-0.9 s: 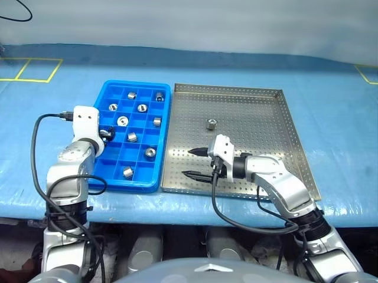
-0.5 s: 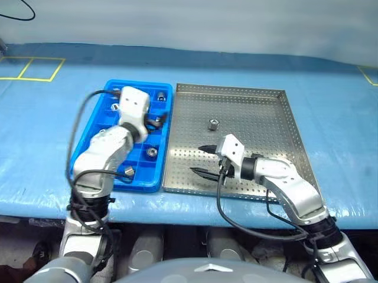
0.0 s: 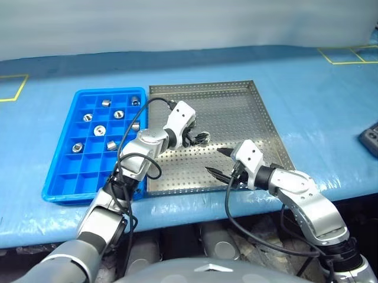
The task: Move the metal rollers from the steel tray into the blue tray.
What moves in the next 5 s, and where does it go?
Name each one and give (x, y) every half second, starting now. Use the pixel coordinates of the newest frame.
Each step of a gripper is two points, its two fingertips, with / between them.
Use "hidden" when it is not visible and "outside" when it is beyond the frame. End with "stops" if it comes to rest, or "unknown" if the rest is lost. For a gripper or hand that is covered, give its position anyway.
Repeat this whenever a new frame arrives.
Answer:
wide metal roller: (204, 137) (193, 137) (191, 137) (191, 137) (191, 137) (160, 134) (129, 131) (100, 139) (93, 155) (86, 172) (77, 181)
small metal roller: (191, 122) hidden hidden hidden hidden hidden (182, 121) (193, 122) (202, 123) (211, 124) (202, 123)
left gripper: (193, 126)/(209, 135) (189, 131)/(205, 140) (187, 134)/(198, 140) (187, 134)/(198, 139) (187, 134)/(198, 139) (155, 131)/(168, 136) (124, 128)/(138, 134) (94, 137)/(109, 141) (87, 152)/(101, 153) (80, 167)/(94, 165) (118, 144)/(137, 146)
right gripper: (217, 149)/(205, 167) (216, 148)/(204, 165) (216, 147)/(204, 164) (215, 146)/(203, 161) (219, 143)/(204, 157) (212, 143)/(199, 158) (205, 143)/(194, 160) (197, 143)/(188, 161) (193, 145)/(184, 164) (188, 147)/(181, 167) (198, 145)/(188, 163)

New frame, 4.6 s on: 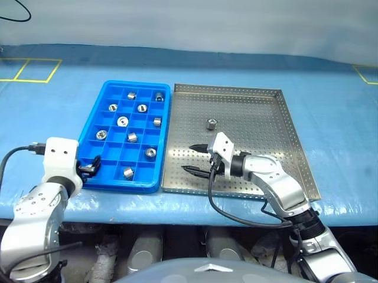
wide metal roller: (87, 173) (75, 183) (63, 193) (58, 198) (55, 201) (54, 202) (53, 203) hidden (82, 176) hidden hidden
small metal roller: (211, 124) (199, 123) (187, 121) (181, 122) (178, 122) (177, 123) (171, 116) (97, 131) (96, 140) (108, 156) (108, 156)
left gripper: (78, 160)/(99, 157) (128, 140)/(147, 143) (178, 120)/(195, 128) (176, 120)/(193, 127) (174, 120)/(191, 125) (174, 120)/(188, 123) (168, 112)/(182, 114) (93, 126)/(107, 127) (90, 139)/(102, 140) (100, 137)/(121, 140) (118, 105)/(146, 119)
right gripper: (189, 147)/(181, 167) (200, 144)/(189, 162) (211, 140)/(197, 157) (211, 140)/(197, 157) (211, 139)/(197, 156) (210, 139)/(197, 155) (209, 138)/(196, 155) (200, 143)/(189, 162) (196, 143)/(185, 163) (196, 143)/(186, 163) (213, 128)/(199, 146)

